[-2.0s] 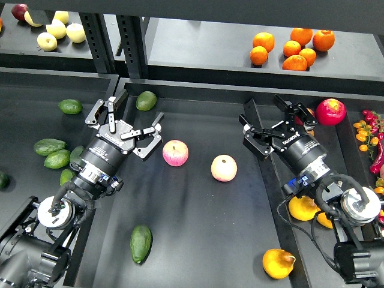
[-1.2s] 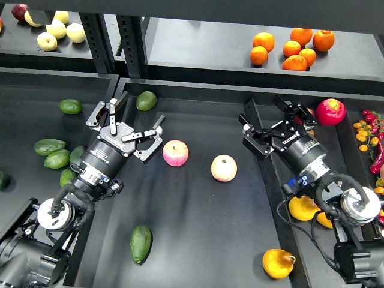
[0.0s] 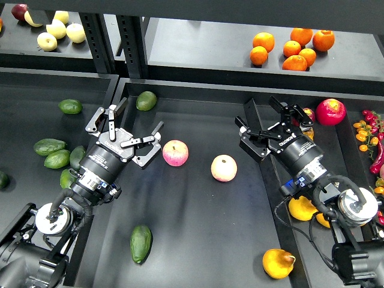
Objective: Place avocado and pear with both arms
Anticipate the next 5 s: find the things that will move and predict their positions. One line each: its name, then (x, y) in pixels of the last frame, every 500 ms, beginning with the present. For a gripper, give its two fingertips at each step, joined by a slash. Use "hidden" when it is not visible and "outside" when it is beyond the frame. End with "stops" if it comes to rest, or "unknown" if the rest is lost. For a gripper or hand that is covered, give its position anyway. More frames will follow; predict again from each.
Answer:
left gripper: (126, 99)/(162, 122) (139, 112)/(168, 145) (129, 133)/(134, 171) (120, 145)/(105, 178) (132, 163)/(106, 187) (151, 189)/(118, 198) (148, 210)/(113, 210) (150, 221)/(116, 220) (153, 231)/(118, 229) (156, 237)/(122, 236) (156, 241)/(123, 239)
right gripper: (236, 117)/(271, 97) (236, 116)/(271, 97) (245, 112)/(280, 92) (248, 111)/(282, 91) (248, 110)/(282, 90) (247, 108)/(281, 89) (247, 106)/(281, 87) (247, 104)/(281, 84) stops

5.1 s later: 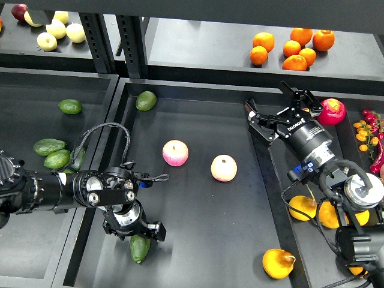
long green avocado: (141, 244) (140, 245) (141, 232) (137, 195) (101, 171) (66, 173) (56, 189) (47, 205) (42, 215) (41, 216) (49, 220)
left gripper: (156, 242)/(122, 239) (153, 247)/(126, 245) (150, 234)/(133, 237) (147, 195)/(129, 200) (113, 166)/(96, 176) (77, 167)/(60, 178) (67, 183)/(51, 194) (58, 200)/(43, 211) (53, 210)/(38, 222) (52, 210)/(36, 223) (58, 202)/(35, 219)
right gripper: (247, 102)/(282, 82) (247, 101)/(282, 81) (246, 101)/(282, 81) (245, 102)/(281, 81) (244, 103)/(279, 82) (241, 105)/(275, 84) (239, 106)/(272, 85) (236, 108)/(270, 86) stops

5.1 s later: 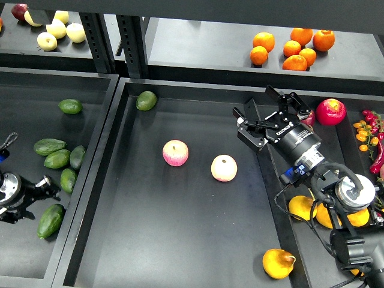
left gripper: (60, 200)/(34, 218) (51, 146)/(34, 177) (62, 118)/(62, 150) (82, 105)/(99, 134) (95, 104)/(122, 129) (104, 114)/(134, 135) (109, 126)/(141, 145) (108, 139)/(139, 157) (109, 143)/(140, 162) stops
right gripper: (235, 108)/(268, 86) (234, 109)/(267, 87) (229, 117)/(261, 94) (222, 125)/(254, 102) (226, 140)/(253, 113) (243, 164)/(258, 127) (262, 189)/(263, 148) (283, 212)/(267, 176) (300, 233)/(273, 209) (309, 257)/(275, 242) (308, 269)/(275, 255)

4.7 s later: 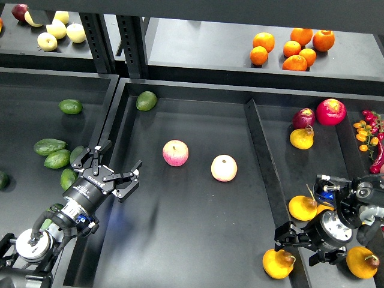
yellow pear: (278, 263) (278, 263) (278, 263) (278, 263) (274, 262) (256, 226) (299, 205) (327, 242) (332, 258) (329, 258) (328, 259)
right gripper: (310, 264)/(276, 250) (305, 274)/(274, 260) (301, 268)/(271, 255) (299, 267)/(271, 255) (286, 267)/(271, 260) (268, 233)/(254, 221) (311, 213)/(300, 200) (338, 251)/(325, 237) (342, 267)/(328, 252) (339, 267)/(325, 253) (345, 270)/(323, 246)

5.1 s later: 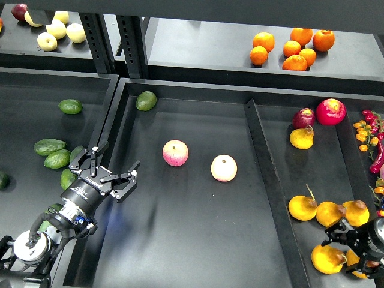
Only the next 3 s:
left gripper: (108, 142)/(139, 161) (109, 142)/(140, 162) (109, 143)/(140, 163) (109, 143)/(140, 164) (110, 145)/(141, 165) (113, 150)/(144, 170) (117, 155)/(147, 176)
right gripper: (346, 271)/(322, 244) (320, 204)/(309, 164) (297, 145)/(307, 102) (259, 116)/(289, 83) (242, 116)/(276, 92) (234, 140)/(267, 121) (225, 153)/(257, 130)

